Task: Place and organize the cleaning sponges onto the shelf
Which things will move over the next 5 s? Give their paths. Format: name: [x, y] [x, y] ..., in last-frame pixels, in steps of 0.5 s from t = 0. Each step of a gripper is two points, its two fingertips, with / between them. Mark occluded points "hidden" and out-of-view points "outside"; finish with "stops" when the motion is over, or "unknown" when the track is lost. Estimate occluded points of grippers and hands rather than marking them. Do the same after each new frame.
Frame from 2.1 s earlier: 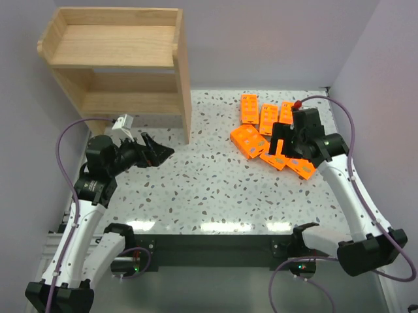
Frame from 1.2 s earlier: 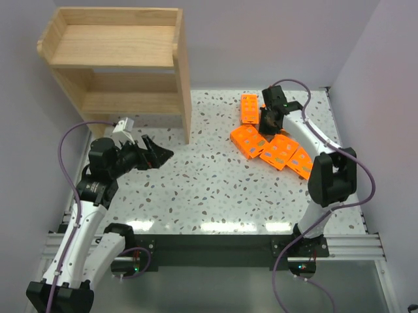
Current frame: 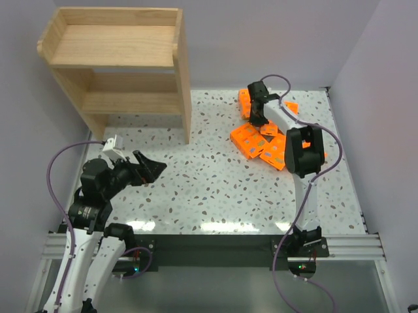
large orange sponge box: [249, 141] [241, 149] [239, 151] [239, 151] [227, 154] [207, 160] [209, 160] [210, 160] [208, 156] [201, 149] [165, 101]
robot's left gripper: [148, 166]/[165, 164] [153, 171]/[169, 167] [167, 178]/[181, 175] [167, 176]/[182, 172] [170, 177]/[185, 173] [180, 176]/[194, 171] [192, 182]/[205, 173] [199, 177]/[204, 171] [204, 169]/[204, 169] [196, 167]/[196, 167] [155, 119]/[155, 119]
robot's right gripper: [258, 125]/[258, 125] [250, 142]/[250, 142] [239, 159]/[239, 159] [263, 135]/[263, 135] [244, 151]/[244, 151] [217, 166]/[218, 166] [226, 168]/[226, 168] [239, 174]/[239, 174] [243, 179]/[243, 179] [246, 177]/[246, 177] [245, 168]/[245, 168]

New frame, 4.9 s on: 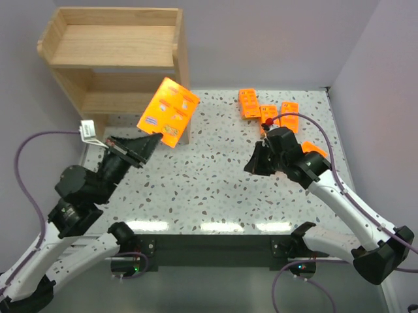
large orange sponge box: [168, 112] [141, 37] [117, 14] [91, 31] [77, 40] [73, 39] [73, 33] stops
large orange sponge box: [279, 152] [279, 152] [279, 152] [279, 152] [279, 152] [279, 152] [279, 152] [279, 152] [279, 152] [278, 153] [269, 165]
robot's left gripper: [162, 131]/[162, 131] [142, 57]/[142, 57] [114, 27]/[114, 27] [83, 45]/[82, 45] [74, 53]/[74, 52] [67, 47]/[67, 47] [70, 49]/[65, 38] [84, 70]/[80, 52] [143, 144]/[151, 136] [146, 166]/[156, 161] [147, 174]/[158, 169]
robot's right gripper: [245, 168]/[246, 168] [244, 166]/[244, 166] [244, 166]/[244, 166] [244, 166]/[244, 166] [242, 167]/[242, 167] [243, 167]/[243, 167] [244, 167]/[244, 167] [252, 158]/[266, 160] [281, 143]/[295, 150] [288, 135]/[300, 141] [279, 150]/[289, 157]

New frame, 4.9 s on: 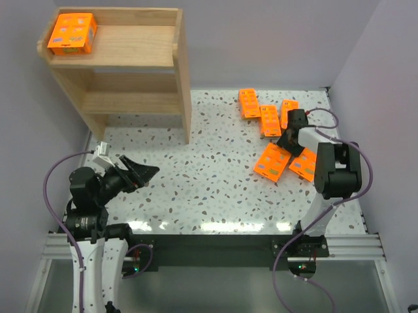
large orange sponge box: [272, 162] [250, 188] [237, 203] [237, 203] [216, 192] [197, 181] [189, 175] [191, 175] stops
robot's left gripper: [147, 172]/[158, 167] [153, 188]/[162, 182] [159, 172]/[169, 168] [177, 179]/[188, 176] [182, 188]/[194, 184] [177, 192]/[190, 184] [168, 201]/[180, 191] [171, 180]/[176, 172] [173, 180]/[179, 175] [170, 191]/[177, 184] [175, 185]/[181, 179]
robot's right gripper: [282, 147]/[292, 154] [250, 172]/[261, 180] [251, 173]/[266, 184] [244, 198]/[259, 203] [224, 194]/[232, 199] [200, 184]/[205, 190] [193, 181]/[201, 188] [213, 192]/[221, 197] [222, 196]/[231, 202] stops

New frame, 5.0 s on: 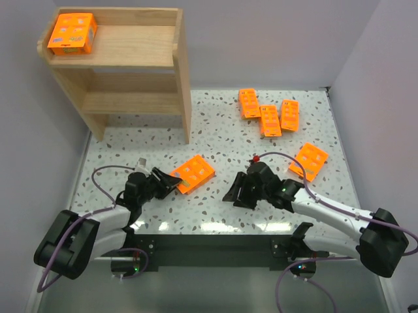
large orange sponge box: [193, 174] [193, 172] [197, 143] [175, 61] [122, 29] [104, 29] [110, 35] stops
robot's left gripper: [176, 184]/[181, 179] [181, 176]/[181, 176] [180, 149]/[180, 149] [159, 71]/[159, 71] [106, 37]/[106, 37] [95, 43]/[95, 43] [101, 44]/[101, 44] [102, 39]/[101, 36] [100, 51]/[94, 33] [143, 111]/[149, 106] [161, 153]/[168, 150]
robot's right gripper: [223, 199]/[233, 204] [226, 196]/[235, 201] [238, 184]/[247, 189] [238, 184]/[247, 189] [239, 184]/[248, 188] [239, 183]/[249, 188] [239, 182]/[248, 186] [238, 180]/[250, 185] [239, 178]/[254, 185] [291, 154]/[310, 168] [314, 154]/[329, 170]

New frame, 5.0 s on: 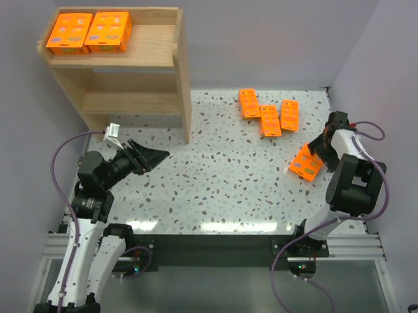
large orange sponge box: [308, 162] [295, 153] [255, 174] [218, 187] [194, 182] [191, 181] [191, 180] [194, 177] [195, 175] stops
robot's left gripper: [161, 154]/[168, 152] [163, 174]/[171, 172] [165, 186]/[174, 183] [171, 190]/[180, 186] [176, 195]/[185, 189] [170, 200]/[177, 189] [173, 196]/[180, 185] [179, 186]/[182, 179] [181, 186]/[185, 178] [182, 186]/[186, 179] [187, 186]/[189, 183]
robot's right gripper: [313, 155]/[329, 171] [298, 146]/[310, 161] [258, 170]/[267, 183] [218, 181]/[228, 194] [195, 171]/[204, 185] [190, 177]/[200, 189] [184, 179]/[194, 190] [188, 185]/[197, 195] [193, 190]/[204, 198] [199, 195]/[211, 202] [200, 195]/[211, 202]

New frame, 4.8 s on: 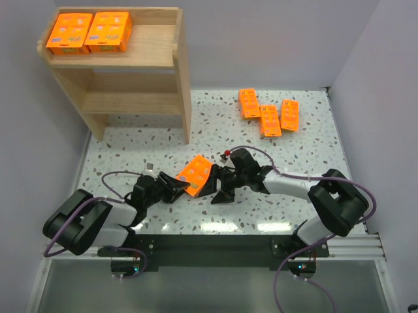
large orange sponge box: [195, 175] [197, 171] [202, 155] [190, 65] [155, 24] [147, 35] [145, 36] [144, 33] stops
robot's left gripper: [185, 188]/[189, 183] [189, 181]/[189, 181] [190, 175]/[190, 175] [179, 81]/[179, 81] [145, 37]/[145, 36] [145, 48]/[145, 47] [142, 46]/[142, 46] [143, 43]/[143, 43] [146, 51]/[143, 35] [147, 89]/[148, 79] [166, 159]/[173, 154]
robot's right gripper: [199, 195]/[211, 202] [203, 192]/[214, 199] [233, 154]/[242, 163] [244, 152]/[254, 161] [245, 155]/[256, 163] [246, 154]/[256, 162] [246, 154]/[256, 162] [246, 156]/[257, 165] [246, 156]/[257, 165] [254, 148]/[270, 157] [265, 127]/[287, 130]

